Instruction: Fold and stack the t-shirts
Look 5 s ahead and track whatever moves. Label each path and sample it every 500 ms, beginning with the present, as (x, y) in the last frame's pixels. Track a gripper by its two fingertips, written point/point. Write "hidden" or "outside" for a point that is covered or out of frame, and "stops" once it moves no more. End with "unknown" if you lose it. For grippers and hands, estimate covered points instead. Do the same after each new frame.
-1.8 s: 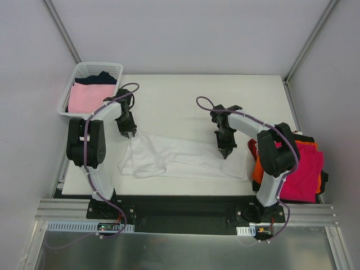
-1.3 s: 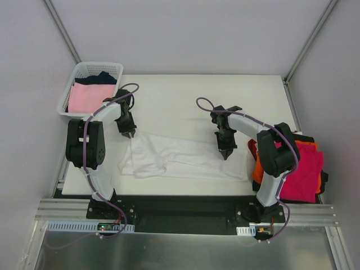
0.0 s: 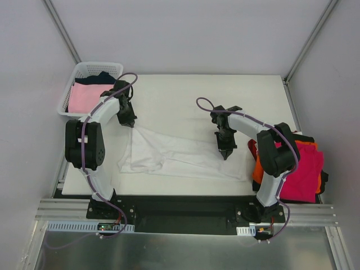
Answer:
white t-shirt: (181, 156) (180, 155) (179, 155) (179, 155) (181, 155) (186, 145) (191, 134) (195, 129) (197, 131) (193, 132) (185, 134)
robot's left gripper: (132, 126)/(133, 126) (125, 130)/(141, 125) (127, 130)/(143, 124) (155, 147)/(155, 147) (151, 152)/(151, 152) (164, 126)/(166, 125) (169, 109)/(178, 102) (174, 112)/(188, 104) (160, 137)/(175, 131) (160, 133)/(176, 127) (139, 125)/(156, 117)
robot's right gripper: (225, 159)/(225, 159) (225, 159)/(225, 159) (224, 159)/(224, 159) (220, 158)/(220, 158) (222, 160)/(222, 160) (226, 163)/(226, 163) (225, 163)/(225, 163) (224, 155)/(224, 155) (230, 159)/(230, 159) (218, 168)/(218, 168) (207, 175)/(207, 175)

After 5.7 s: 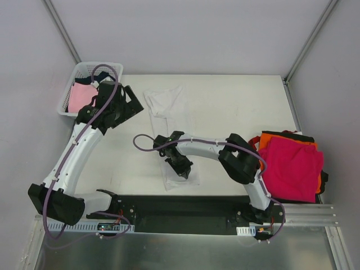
white t-shirt: (174, 137) (174, 137) (174, 137) (175, 136) (176, 136) (177, 135) (179, 136) (182, 137) stops
robot's left gripper: (123, 118)/(142, 107) (121, 106)/(140, 94) (143, 125)/(144, 125) (167, 146)/(168, 146) (172, 151)/(172, 151) (170, 159)/(170, 159) (171, 159)/(171, 159) (170, 159)/(171, 159) (161, 153)/(180, 151) (150, 171)/(168, 168) (152, 176)/(169, 172)
robot's right gripper: (186, 177)/(186, 177) (187, 163)/(187, 163) (201, 135)/(201, 135) (184, 116)/(184, 116) (177, 115)/(177, 115) (180, 115)/(180, 115) (187, 118)/(187, 118) (189, 118)/(189, 118) (186, 111)/(194, 118) (200, 149)/(210, 154) (203, 181)/(214, 184)

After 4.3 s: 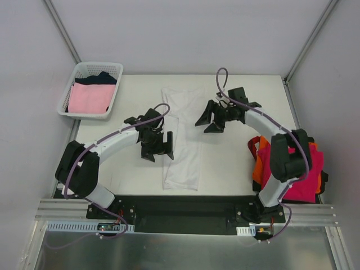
white t-shirt: (183, 138) (183, 138) (183, 138) (183, 138) (183, 138) (183, 138) (183, 138) (183, 137) (183, 133) (184, 125) (185, 119)
robot's left gripper: (156, 160)/(173, 158) (149, 176)/(167, 172) (156, 181)/(173, 178) (160, 181)/(170, 180) (163, 180)/(168, 179) (163, 184)/(172, 182) (168, 183)/(169, 183) (168, 182)/(170, 182) (176, 168)/(178, 168) (178, 152)/(180, 152) (176, 134)/(178, 133)
robot's right gripper: (195, 125)/(204, 131) (205, 174)/(216, 178) (197, 184)/(208, 186) (187, 183)/(197, 184) (186, 183)/(195, 184) (185, 184)/(194, 185) (192, 186)/(192, 186) (194, 184)/(194, 184) (193, 170)/(193, 170) (200, 154)/(200, 154) (202, 137)/(202, 137)

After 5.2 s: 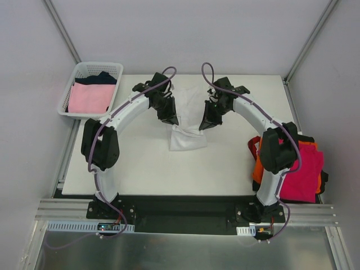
robot's left gripper: (177, 124)/(179, 123) (174, 117)/(176, 117) (169, 120)/(171, 119) (167, 122)/(175, 118) (171, 126)/(179, 123) (183, 143)/(187, 143) (182, 132)/(184, 132) (182, 129)/(185, 128) (173, 113)/(177, 111) (170, 117)/(174, 115) (174, 126)/(178, 125)
robot's right gripper: (200, 129)/(200, 129) (196, 121)/(196, 121) (196, 120)/(196, 120) (196, 117)/(200, 120) (199, 117)/(203, 120) (203, 123)/(203, 123) (194, 131)/(194, 131) (195, 132)/(196, 132) (195, 136)/(196, 136) (191, 133)/(191, 133) (187, 124)/(188, 124)

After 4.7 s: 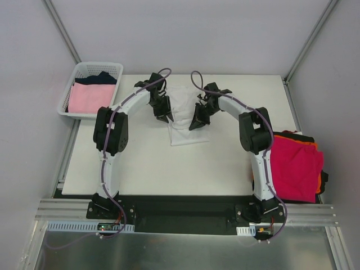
white t-shirt: (186, 114) (186, 114) (186, 114) (186, 114) (184, 113) (182, 112) (185, 121) (184, 136) (183, 146) (183, 148) (180, 148)
robot's left gripper: (170, 121)/(174, 120) (175, 131)/(179, 130) (175, 134)/(179, 134) (176, 121)/(179, 121) (172, 120)/(176, 118) (167, 116)/(171, 115) (171, 127)/(175, 126) (169, 142)/(173, 140) (166, 155)/(170, 154) (166, 156)/(170, 155) (163, 141)/(181, 137)
robot's right gripper: (190, 129)/(190, 129) (186, 121)/(187, 121) (190, 108)/(190, 108) (199, 107)/(200, 107) (198, 123)/(199, 123) (196, 123)/(196, 123) (198, 137)/(198, 138) (195, 156)/(196, 156) (198, 164)/(198, 164) (199, 167)/(199, 167) (193, 152)/(198, 154)

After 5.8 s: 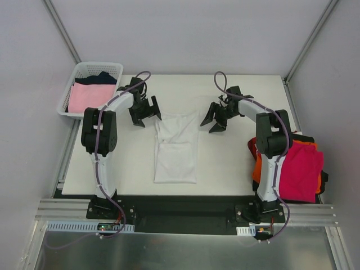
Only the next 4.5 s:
white t-shirt: (176, 147) (176, 147) (176, 147) (176, 148) (176, 148) (176, 148) (175, 149) (175, 154) (175, 162) (175, 166)
robot's left gripper: (146, 125)/(161, 119) (152, 116)/(167, 109) (156, 116)/(167, 110) (159, 116)/(163, 114) (161, 117)/(161, 116) (161, 116)/(162, 116) (164, 112)/(165, 112) (165, 121)/(166, 121) (162, 134)/(163, 134) (161, 138)/(163, 137)
robot's right gripper: (201, 125)/(209, 131) (200, 112)/(206, 119) (195, 111)/(199, 117) (194, 114)/(196, 117) (195, 117)/(195, 117) (195, 119)/(195, 119) (193, 119)/(193, 119) (191, 133)/(191, 133) (194, 148)/(194, 148) (198, 154)/(198, 154)

